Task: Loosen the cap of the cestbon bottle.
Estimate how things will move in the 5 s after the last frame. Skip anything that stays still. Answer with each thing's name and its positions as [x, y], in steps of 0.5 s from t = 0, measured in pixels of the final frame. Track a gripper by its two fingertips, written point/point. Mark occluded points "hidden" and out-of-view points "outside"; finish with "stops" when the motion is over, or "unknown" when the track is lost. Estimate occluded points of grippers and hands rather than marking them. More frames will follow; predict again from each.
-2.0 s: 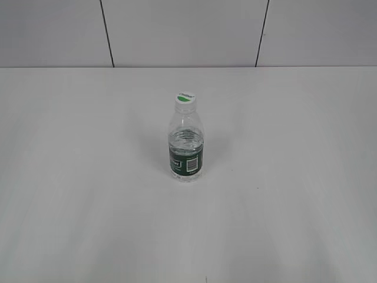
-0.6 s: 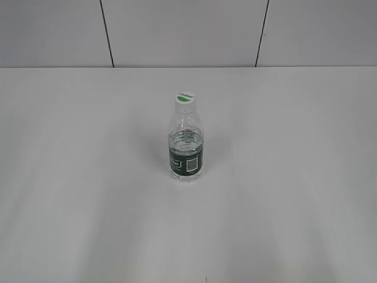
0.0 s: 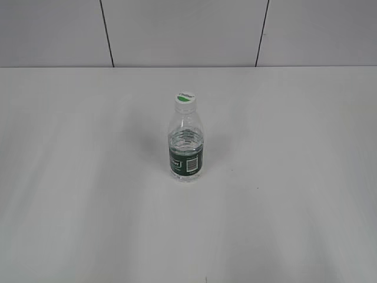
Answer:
clear water bottle with green label: [186, 141] [186, 141] [186, 141] [186, 141] [186, 141] [186, 141] [186, 141] [188, 139] [191, 137] stops
white and green bottle cap: [186, 100] [186, 100] [186, 100] [186, 100] [186, 100] [186, 100] [186, 99] [188, 98] [191, 96] [194, 95] [194, 95]
robot's left gripper: outside [7, 92]/[40, 95] [90, 128]/[111, 135] [117, 118]/[131, 135] [137, 131]/[144, 148] [156, 141]/[159, 162] [164, 139]/[168, 160] [175, 136]/[179, 157] [193, 140]/[199, 160] [195, 143]/[200, 160] [195, 143]/[200, 160]

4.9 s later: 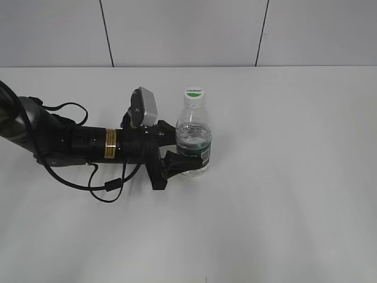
robot's right gripper: outside outside outside [309, 63]/[339, 61] [221, 69]/[249, 64] [184, 78]/[211, 73] [179, 93]/[206, 87] [181, 94]/[208, 88] [184, 96]/[204, 92] [186, 100]/[202, 96] [191, 104]/[196, 92]

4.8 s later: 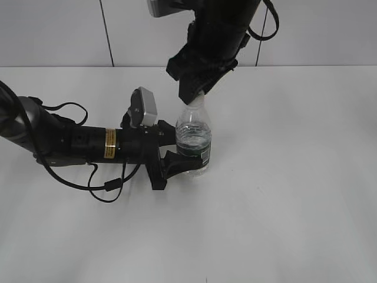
robot's right gripper: [188, 101]/[199, 93] [198, 104]/[194, 90] [197, 104]/[193, 89] [183, 81]/[197, 58] [173, 69]/[207, 66] [180, 88]/[210, 85] [183, 88]/[213, 84] [183, 96]/[208, 93] [187, 97]/[203, 93] [191, 100]/[198, 89] [195, 100]/[195, 87]

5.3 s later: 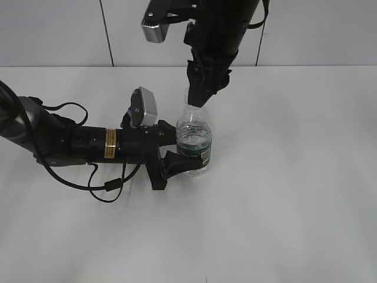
white and green bottle cap: [194, 94] [194, 94] [194, 94] [194, 94] [194, 94] [194, 94] [195, 94] [195, 94] [196, 94] [200, 93] [203, 93]
robot's right gripper: [195, 102]/[196, 85] [192, 89]/[202, 68] [182, 81]/[213, 79] [184, 92]/[214, 90] [177, 92]/[207, 91] [181, 100]/[206, 98] [187, 106]/[206, 104] [182, 110]/[205, 106] [180, 100]/[204, 97] [188, 99]/[205, 96] [196, 104]/[204, 93]

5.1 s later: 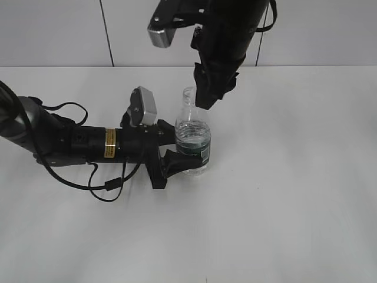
white and green bottle cap: [204, 93] [211, 83] [237, 67] [267, 56] [280, 91] [285, 120] [278, 138] [272, 145] stops
robot's left gripper: [196, 143]/[201, 159] [195, 142]/[200, 158] [195, 142]/[200, 158] [195, 142]/[200, 159] [195, 142]/[200, 159] [195, 142]/[200, 159] [195, 142]/[200, 158] [195, 140]/[200, 156] [194, 133]/[202, 152] [176, 134]/[180, 154] [137, 114]/[142, 134]
robot's right gripper: [202, 104]/[203, 90] [206, 96]/[202, 81] [223, 80]/[220, 65] [279, 60]/[283, 49] [298, 87]/[310, 84] [275, 127]/[286, 127] [272, 139]/[283, 138] [265, 139]/[288, 138] [266, 114]/[289, 112] [274, 99]/[298, 96] [287, 81]/[312, 76]

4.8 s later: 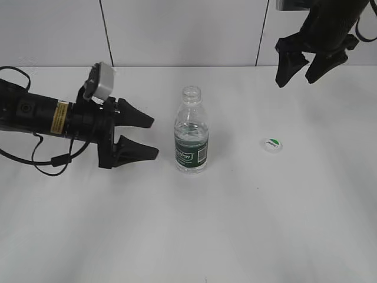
robot's left gripper: [153, 127]/[156, 149] [107, 80]/[117, 98] outside/[15, 72] outside outside outside outside stops
robot's right gripper: [282, 85]/[307, 80] [295, 62]/[322, 56] [304, 47]/[333, 40] [315, 30]/[344, 24] outside outside outside outside stops

